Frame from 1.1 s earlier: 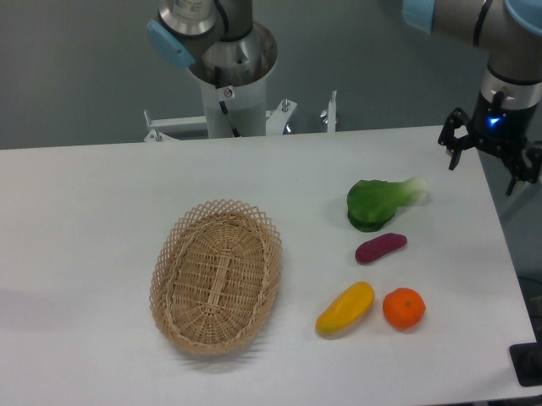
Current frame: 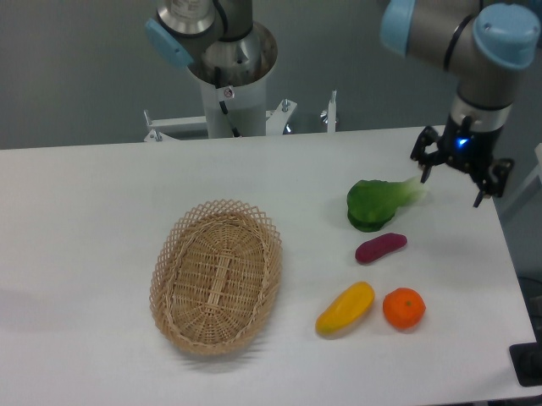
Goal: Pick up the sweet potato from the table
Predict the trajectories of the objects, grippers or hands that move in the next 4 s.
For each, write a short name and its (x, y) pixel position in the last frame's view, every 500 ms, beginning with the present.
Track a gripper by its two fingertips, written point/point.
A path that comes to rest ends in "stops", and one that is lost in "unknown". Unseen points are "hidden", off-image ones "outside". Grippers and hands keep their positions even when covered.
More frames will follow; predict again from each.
purple sweet potato: (381, 248) (381, 248) (381, 248) (381, 248) (381, 248) (377, 246) (387, 247) (399, 248) (411, 249)
gripper: (476, 200)/(426, 178) (431, 243)/(388, 220) (409, 251)/(373, 224) (398, 253)/(366, 225) (395, 252)/(363, 224) (386, 247)/(373, 235) (403, 248)/(391, 239) (410, 254)/(394, 245) (424, 249)/(405, 243)

